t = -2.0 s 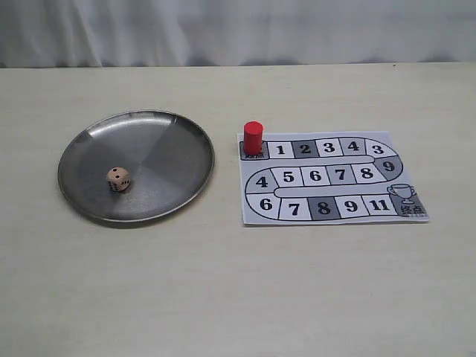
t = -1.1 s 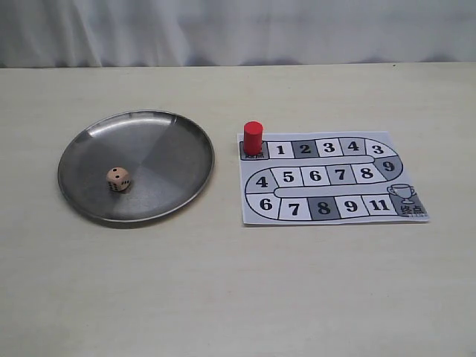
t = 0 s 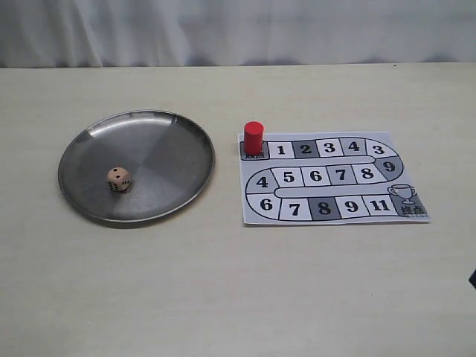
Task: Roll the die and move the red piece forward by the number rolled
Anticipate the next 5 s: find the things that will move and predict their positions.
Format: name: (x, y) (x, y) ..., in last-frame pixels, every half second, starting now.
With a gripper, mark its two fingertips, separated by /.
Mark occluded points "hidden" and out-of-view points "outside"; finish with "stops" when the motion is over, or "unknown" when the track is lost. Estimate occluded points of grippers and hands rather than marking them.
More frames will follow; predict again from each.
wooden die: (118, 179) (118, 179) hidden hidden hidden hidden (220, 84) (284, 132) (320, 168) (351, 177) (351, 177)
robot's right gripper: outside (425, 200)/(429, 201) (249, 178)/(266, 173) (97, 179)/(134, 150) (98, 192)/(129, 163) (111, 145)/(129, 133) (259, 82)/(277, 73) (284, 141)/(301, 133) (274, 141)/(311, 122) (349, 88)/(352, 87) (375, 181)/(377, 180)

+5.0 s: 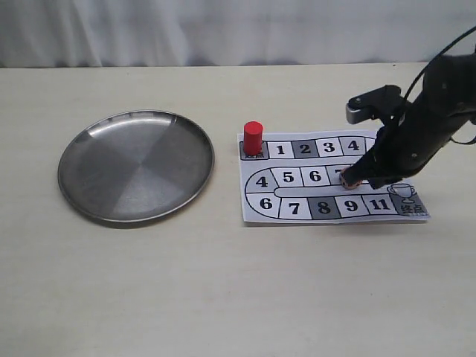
red cylinder piece: (253, 138) (253, 138) (253, 138) (253, 138) (254, 138) (257, 137) (262, 124) (281, 75) (281, 101) (281, 128) (280, 139)
robot's right gripper: (375, 181)/(377, 180) (370, 194)/(372, 193) (373, 178)/(375, 177) (297, 110)/(312, 106) (233, 121)/(271, 106) (249, 139)/(267, 131) (250, 127)/(269, 119) (270, 85)/(292, 79) (271, 148)/(289, 141) (296, 58)/(307, 55) (419, 78)/(423, 78)

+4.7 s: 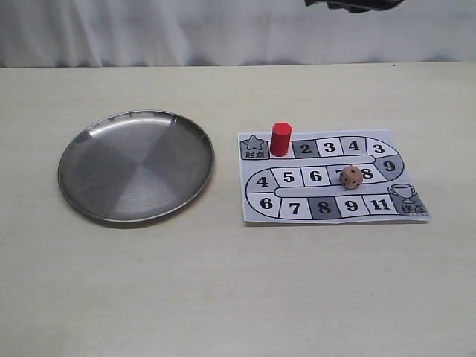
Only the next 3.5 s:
robot's right gripper: outside (464, 127)/(468, 126) outside (473, 228)/outside stops

